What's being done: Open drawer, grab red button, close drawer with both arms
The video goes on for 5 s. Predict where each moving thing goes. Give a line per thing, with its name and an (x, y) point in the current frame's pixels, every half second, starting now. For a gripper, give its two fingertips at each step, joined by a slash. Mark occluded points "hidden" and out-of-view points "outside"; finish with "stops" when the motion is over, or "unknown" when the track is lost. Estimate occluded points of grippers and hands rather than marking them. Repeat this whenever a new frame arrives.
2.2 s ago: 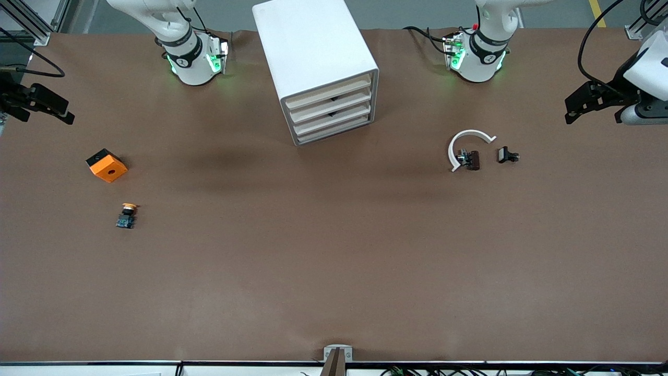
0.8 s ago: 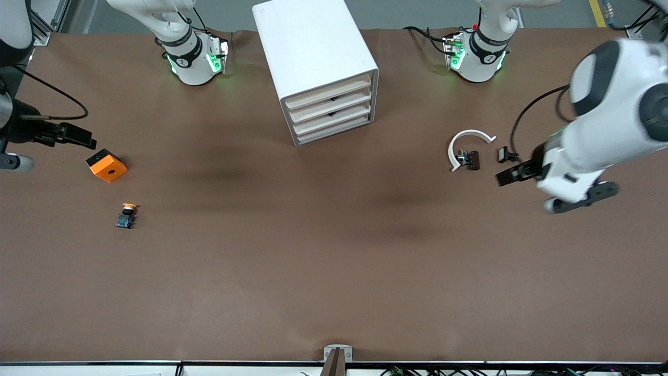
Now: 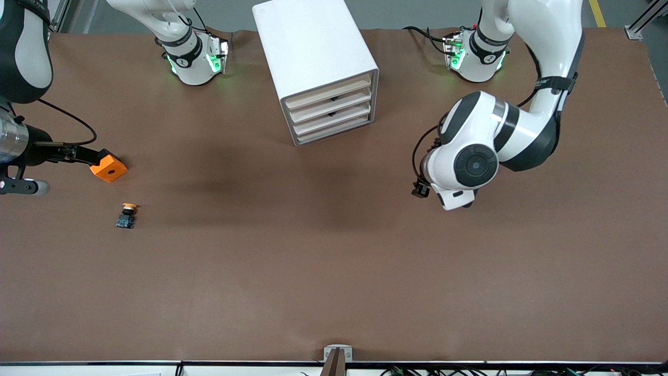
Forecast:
white drawer: (323, 73) (323, 73) (323, 73) (323, 73) (323, 73) (323, 73) (323, 74) (324, 76) (331, 100) (333, 105) (333, 106)
robot's left gripper: (417, 182)/(429, 152) (399, 151)/(404, 122) (366, 129)/(365, 113) (352, 119)/(351, 109) (347, 118)/(346, 109) (342, 112)/(341, 103) (339, 107)/(338, 101) (339, 108)/(338, 105) (350, 129)/(349, 125) (358, 159)/(353, 139) (388, 192)/(381, 165)
robot's right gripper: (59, 159)/(97, 162) (61, 162)/(99, 165) (63, 162)/(99, 165) (65, 162)/(100, 165) (65, 162)/(101, 165) (64, 162)/(99, 165) (63, 162)/(99, 165) (63, 162)/(99, 165) (82, 161)/(116, 168) (154, 160)/(185, 175) (234, 150)/(263, 168)

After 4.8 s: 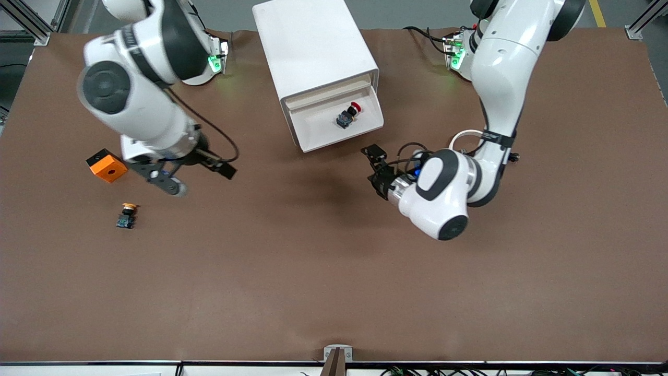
robot's left gripper: (369, 174)/(362, 149) (423, 215)/(418, 185) (464, 227)/(461, 191) (476, 221)/(485, 186) (468, 216)/(485, 185) (450, 209)/(470, 181) (451, 205)/(477, 183) (449, 207)/(475, 187) (431, 201)/(456, 181) (414, 191)/(438, 169) (399, 173)/(422, 150)
robot's right gripper: (199, 157)/(228, 174) (266, 142)/(293, 159) (315, 122)/(341, 138) (324, 120)/(349, 136) (328, 116)/(353, 131) (330, 114)/(355, 130) (333, 111)/(357, 127) (334, 111)/(357, 126) (335, 112)/(356, 125) (339, 115)/(354, 124) (343, 117)/(354, 123)

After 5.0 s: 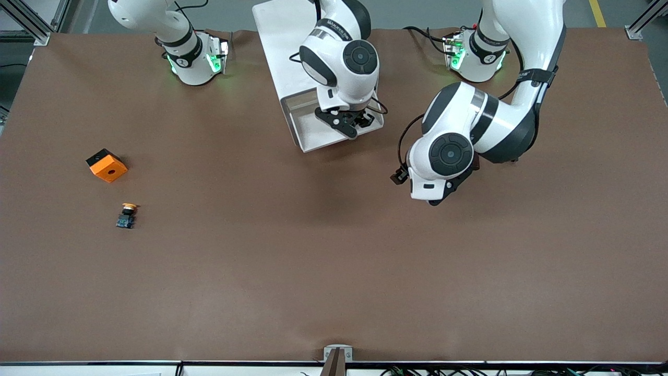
white drawer: (333, 106) (333, 106) (333, 106) (333, 106) (329, 94) (326, 83) (323, 73) stops
red push button: (349, 114) (358, 123) (301, 153) (191, 200) (179, 205) (168, 209) (159, 213) stops
robot's left gripper: (399, 173)/(423, 150) (382, 170)/(404, 151) (368, 166)/(390, 148) (350, 152)/(373, 136) (340, 138)/(363, 124) (331, 127)/(355, 114) (327, 120)/(351, 108) (323, 131)/(346, 117) (378, 193)/(403, 174) (476, 213)/(501, 188) (520, 185)/(550, 160)
robot's right gripper: (343, 117)/(354, 123) (344, 123)/(355, 130) (281, 155)/(295, 160) (184, 205)/(198, 208) (157, 221)/(170, 223) (155, 217)/(166, 220) (151, 216)/(162, 220) (150, 216)/(161, 219) (148, 216)/(161, 219) (135, 219)/(161, 223) (98, 206)/(130, 209)

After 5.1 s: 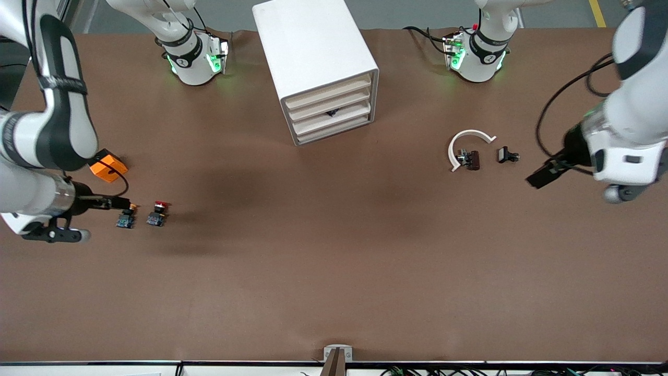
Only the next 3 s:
robot's left gripper: (530, 182)/(560, 157) (585, 152)/(626, 136) (612, 127)/(657, 116) (602, 105)/(646, 98) (585, 99)/(632, 93) (585, 101)/(631, 96) (575, 104)/(622, 99)
robot's right gripper: (94, 203)/(127, 205) (57, 176)/(96, 178) (34, 164)/(75, 166) (29, 143)/(72, 145) (14, 129)/(58, 131) (20, 123)/(63, 124) (21, 111)/(64, 113)

